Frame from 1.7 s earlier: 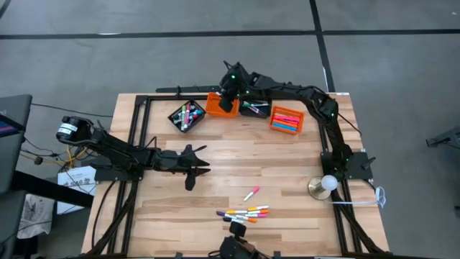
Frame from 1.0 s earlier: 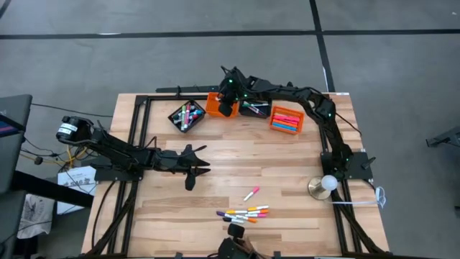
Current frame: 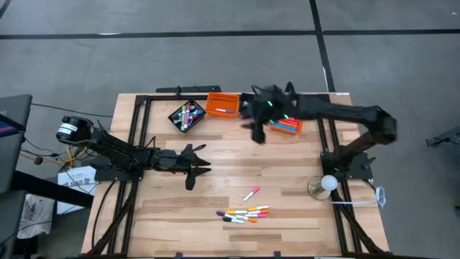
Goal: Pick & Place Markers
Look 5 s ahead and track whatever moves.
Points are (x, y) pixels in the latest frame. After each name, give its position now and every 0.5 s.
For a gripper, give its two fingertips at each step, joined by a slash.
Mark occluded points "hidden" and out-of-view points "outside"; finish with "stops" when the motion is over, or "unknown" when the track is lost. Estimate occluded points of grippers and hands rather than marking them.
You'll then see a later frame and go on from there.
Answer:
pink-capped marker: (251, 194) (251, 194) (251, 194) (251, 194) (251, 194) (251, 194) (251, 194) (251, 194) (250, 191) (248, 178) (247, 170)
robot's left gripper: (211, 164)/(211, 169) (211, 164)/(212, 168) (218, 176)/(218, 181) (218, 189)/(217, 194) (217, 191)/(216, 196) (217, 191)/(216, 196) (217, 191)/(216, 196) (217, 191)/(216, 196) (218, 186)/(218, 191) (219, 184)/(218, 189) (221, 176)/(220, 182)
robot's right gripper: (240, 128)/(241, 122) (260, 173)/(259, 167) (262, 193)/(261, 186) (266, 211)/(265, 205) (265, 219)/(264, 213) (264, 218)/(263, 213) (254, 199)/(254, 194) (254, 191)/(253, 186) (255, 191)/(254, 186) (253, 184)/(252, 181) (248, 175)/(247, 172)

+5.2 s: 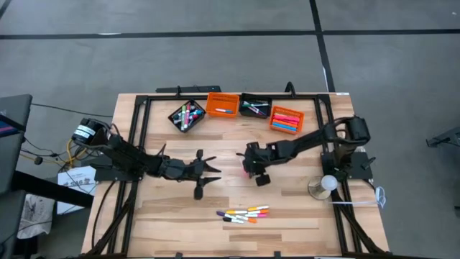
pink-capped marker: (246, 168) (236, 166) (236, 163) (236, 161) hidden hidden hidden (227, 101) (225, 101) (224, 100) hidden
robot's right gripper: (248, 169)/(247, 164) (240, 164)/(238, 157) (234, 164)/(236, 155) (234, 165)/(237, 158) (236, 165)/(239, 160) (236, 160)/(237, 159) (232, 136)/(232, 136) (225, 105)/(225, 104) (220, 96)/(220, 95) (220, 100)/(221, 99) (223, 104)/(225, 98)

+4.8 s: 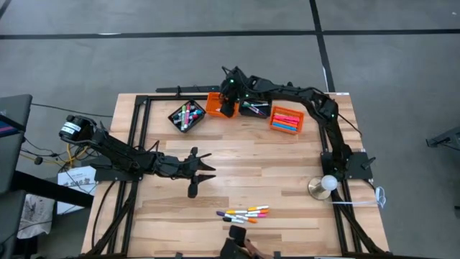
robot's left gripper: (216, 170)/(216, 175) (219, 174)/(219, 180) (226, 187)/(226, 193) (226, 195)/(226, 200) (226, 202)/(225, 207) stops
robot's right gripper: (220, 103)/(222, 98) (228, 103)/(230, 96) (257, 150)/(257, 142) (267, 223)/(263, 213) (257, 207)/(257, 198) (259, 208)/(258, 200) stops

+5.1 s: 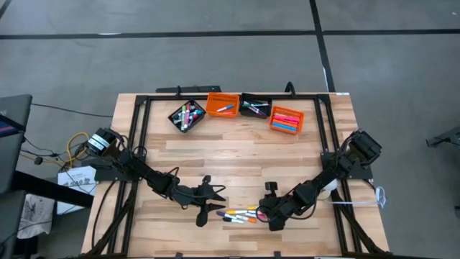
yellow-capped marker: (258, 207) (252, 187) (244, 157) (241, 152) (242, 153) (240, 152) (237, 152) (236, 150) (234, 147) (228, 124) (222, 108)
robot's left gripper: (226, 201)/(226, 207) (226, 195)/(225, 201) (223, 172)/(223, 178) (223, 152)/(224, 158) (234, 146)/(235, 155) (234, 148)/(235, 155) (236, 148)/(236, 155) (236, 149)/(236, 152) (236, 147)/(236, 149) (230, 128)/(230, 131) (217, 105)/(218, 107)
robot's right gripper: (260, 205)/(259, 202) (254, 188)/(254, 187) (245, 159)/(246, 159) (244, 153)/(244, 152) (245, 153)/(245, 153) (242, 153)/(242, 153) (240, 151)/(240, 151) (238, 150)/(238, 150) (238, 151)/(238, 148) (245, 144)/(246, 135) (247, 144)/(248, 134)

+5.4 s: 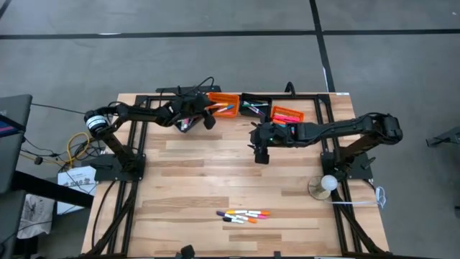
orange-capped marker: (259, 212) (259, 212) (259, 212) (259, 212) (258, 210) (256, 208) (251, 212) (243, 205) (232, 196) (227, 186) (224, 183)
pink-capped marker: (256, 215) (256, 215) (256, 215) (256, 215) (255, 215) (254, 217) (257, 225) stops
orange-capped marker: (247, 219) (247, 219) (247, 219) (247, 219) (246, 219) (246, 222) (244, 230) stops
robot's left gripper: (216, 104)/(219, 108) (221, 139)/(222, 144) (220, 179)/(220, 186) (221, 188)/(221, 194) (221, 189)/(221, 195) (221, 189)/(222, 195) (221, 189)/(222, 195) (221, 188)/(221, 195) (223, 182)/(223, 191) (224, 177)/(224, 185) (225, 177)/(224, 185)
robot's right gripper: (248, 145)/(249, 134) (261, 180)/(260, 171) (269, 208)/(269, 199) (266, 219)/(266, 209) (264, 215)/(264, 207) (264, 213)/(264, 211) (261, 215)/(261, 214) (253, 207)/(253, 205) (241, 195)/(241, 195) (238, 188)/(238, 187) (235, 184)/(235, 183)

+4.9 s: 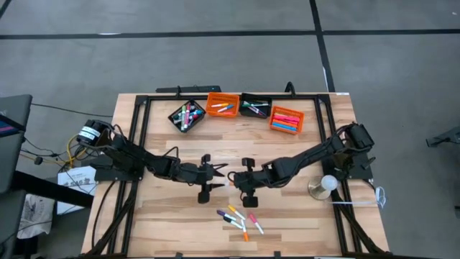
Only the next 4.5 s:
orange-capped marker: (224, 183) (223, 183) (222, 182) (224, 176) (225, 167) (224, 144) (222, 120) (221, 100) (220, 104) (219, 105)
robot's left gripper: (225, 176)/(225, 184) (225, 177)/(224, 185) (225, 177)/(224, 184) (225, 177)/(225, 178) (226, 166)/(226, 168) (218, 130)/(219, 132) (219, 104)/(219, 106) (220, 99)/(221, 102) (217, 105)/(218, 110) (216, 144)/(217, 149)
robot's right gripper: (236, 185)/(236, 184) (233, 184)/(233, 183) (232, 184)/(232, 183) (232, 182)/(232, 180) (237, 178)/(237, 169) (239, 167)/(241, 155) (239, 160)/(240, 149) (238, 153)/(240, 142) (243, 157)/(246, 146) (248, 188)/(249, 176)

